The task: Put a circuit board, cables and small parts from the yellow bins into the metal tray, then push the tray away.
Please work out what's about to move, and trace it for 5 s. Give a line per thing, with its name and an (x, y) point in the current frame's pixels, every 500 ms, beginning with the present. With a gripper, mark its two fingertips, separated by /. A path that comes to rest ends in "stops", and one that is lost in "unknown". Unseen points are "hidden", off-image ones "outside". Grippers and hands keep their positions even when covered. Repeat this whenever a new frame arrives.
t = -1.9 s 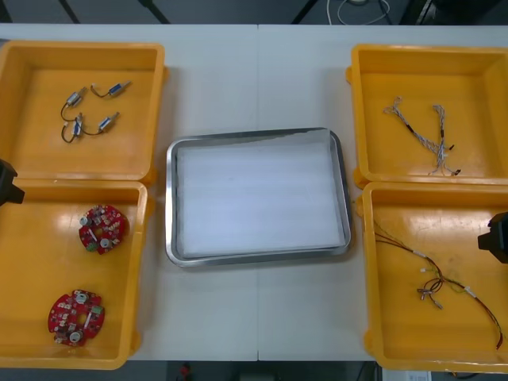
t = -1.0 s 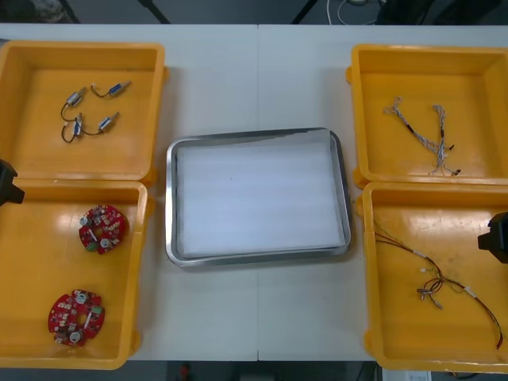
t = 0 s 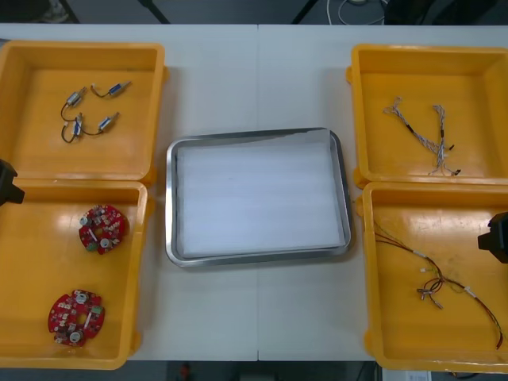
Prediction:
left gripper: (21, 202)/(23, 193) (21, 202)/(23, 193) (21, 202)/(23, 193) (21, 202)/(23, 193) (22, 203)/(24, 194) (24, 211)/(27, 201) (39, 232)/(42, 223) (72, 262)/(75, 253) (82, 288)/(87, 275) (81, 309)/(88, 290) (82, 311)/(90, 291)
right gripper: (479, 248)/(479, 237) (479, 248)/(479, 237) (479, 248)/(479, 237) (479, 248)/(479, 237) (481, 249)/(480, 237) (489, 249)/(488, 238) (484, 261)/(483, 250) (492, 276)/(490, 264) (487, 293)/(483, 282) (476, 302)/(473, 291) (473, 305)/(474, 294)

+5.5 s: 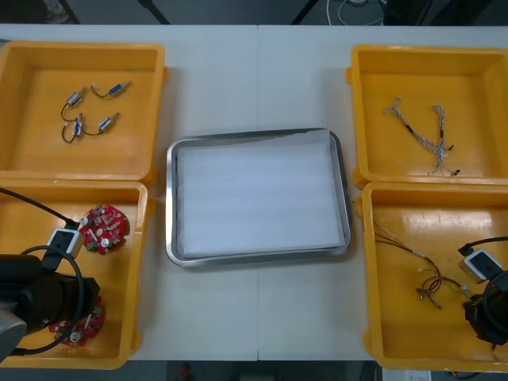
round red circuit board: (76, 317) (78, 321) (63, 321) (46, 312) (32, 290) (40, 249) (96, 221) (163, 216) (197, 225) (204, 230) (207, 233)
red, black and yellow cable: (461, 300) (460, 296) (478, 268) (476, 238) (471, 212) (460, 206) stops
red, black and yellow cable: (418, 260) (418, 259) (422, 252) (424, 247) stops
left gripper: (83, 313)/(91, 293) (85, 311)/(90, 300) (77, 310)/(83, 299) (64, 301)/(69, 291) (53, 280)/(59, 270) (63, 238)/(68, 229) (120, 210)/(125, 200) (182, 208)/(187, 198) (209, 219)/(215, 209) (212, 224)/(218, 212) (212, 220)/(221, 204)
right gripper: (469, 307)/(475, 298) (472, 301)/(476, 295) (498, 279)/(502, 273) (501, 250)/(505, 245) (498, 224)/(501, 218) (482, 210)/(485, 204) (478, 211)/(481, 205) stops

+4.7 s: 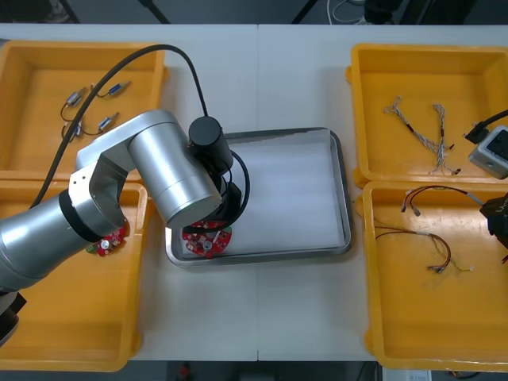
red, black and yellow cable: (460, 206) (456, 209) (401, 215) (341, 214) (300, 216) (286, 219) (279, 217) stops
left gripper: (213, 225)/(219, 214) (211, 216)/(221, 198) (178, 174)/(188, 157) (81, 140)/(115, 132) (55, 107)/(84, 103) (48, 87)/(72, 87) (59, 92)/(76, 87) (70, 102)/(84, 97) (70, 99)/(86, 101) stops
right gripper: (481, 210)/(484, 205) (476, 214)/(479, 207) (421, 214)/(424, 207) (356, 207)/(359, 201) (309, 207)/(312, 201) (290, 210)/(292, 204) (281, 211)/(283, 201) (286, 214)/(288, 199) (319, 206)/(321, 192) (379, 183)/(378, 171) (440, 159)/(435, 150)

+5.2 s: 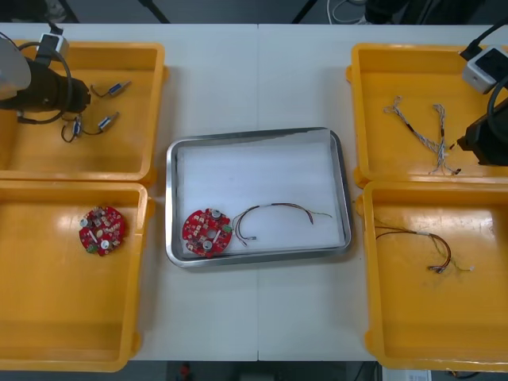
grey wire bundle: (442, 139) (442, 139) (442, 139) (442, 139) (442, 139) (442, 139) (442, 139) (442, 138) (444, 136) (453, 124) (464, 110)
small silver motor with wire: (72, 102) (73, 101) (76, 100) (77, 97) (72, 92) (83, 95) (126, 112) (182, 149) hidden hidden (210, 181)
left gripper: (69, 95)/(84, 106) (71, 96)/(82, 103) (74, 95)/(81, 101) (74, 91)/(82, 97) (70, 85)/(78, 91) (82, 86)/(90, 93) (126, 104)/(134, 110) (180, 140)/(188, 147) (204, 163)/(212, 169) (206, 170)/(216, 177) (206, 174)/(217, 181)
right gripper: (464, 149)/(458, 141) (462, 149)/(458, 140) (457, 147)/(454, 138) (447, 140)/(447, 133) (435, 128)/(447, 126) (434, 133)/(448, 132) (432, 136)/(446, 136) (435, 132)/(443, 133) (440, 124)/(446, 125) (449, 111)/(455, 112) (459, 97)/(465, 98)

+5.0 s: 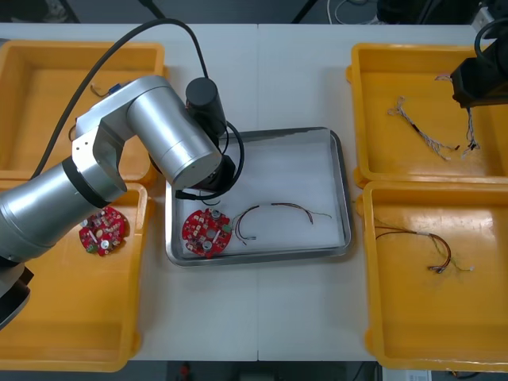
grey wire bundle: (464, 110) (441, 99) (404, 86) (349, 128) (300, 160) (288, 172) (285, 177) stops
small silver motor with wire: hidden hidden (104, 125) (104, 125) (104, 125) (104, 125) (104, 125) (102, 125) (98, 125) (91, 125) (84, 125)
left gripper: (206, 174)/(217, 181) (182, 156)/(196, 161) (148, 130)/(163, 133) (109, 122)/(124, 126) (83, 120)/(97, 124) (77, 128)/(92, 127) (79, 140)/(95, 137) (82, 138)/(95, 140) (80, 133)/(91, 138) (74, 127)/(83, 132) (67, 121)/(76, 127)
right gripper: (459, 97)/(465, 98) (436, 89)/(442, 89) (399, 79)/(406, 78) (343, 126)/(347, 122) (293, 160)/(296, 154) (281, 175)/(283, 168) (278, 181)/(280, 171) (288, 176)/(290, 163) (319, 174)/(321, 161) (378, 182)/(379, 169) (436, 189)/(436, 178)

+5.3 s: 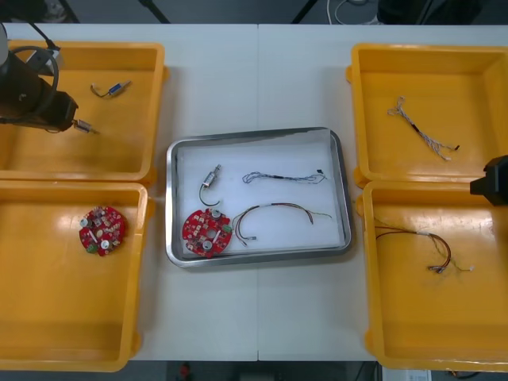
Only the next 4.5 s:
small silver motor with wire: (64, 121) (65, 120) (83, 127) (86, 128) hidden (73, 130) stops
small silver motor with wire: (80, 125) (81, 123) (91, 128) (94, 130) (97, 132) stops
left gripper: (63, 117)/(71, 123) (65, 116)/(73, 121) (78, 125)/(85, 131) (80, 126)/(86, 137) (79, 127)/(86, 139) (76, 126)/(85, 136) (72, 124)/(81, 133) (72, 124)/(85, 127) (75, 126)/(88, 126) (75, 128)/(87, 128)
right gripper: (471, 194)/(471, 183) (483, 217)/(483, 206) (479, 228)/(479, 217) (479, 233)/(479, 221) stops

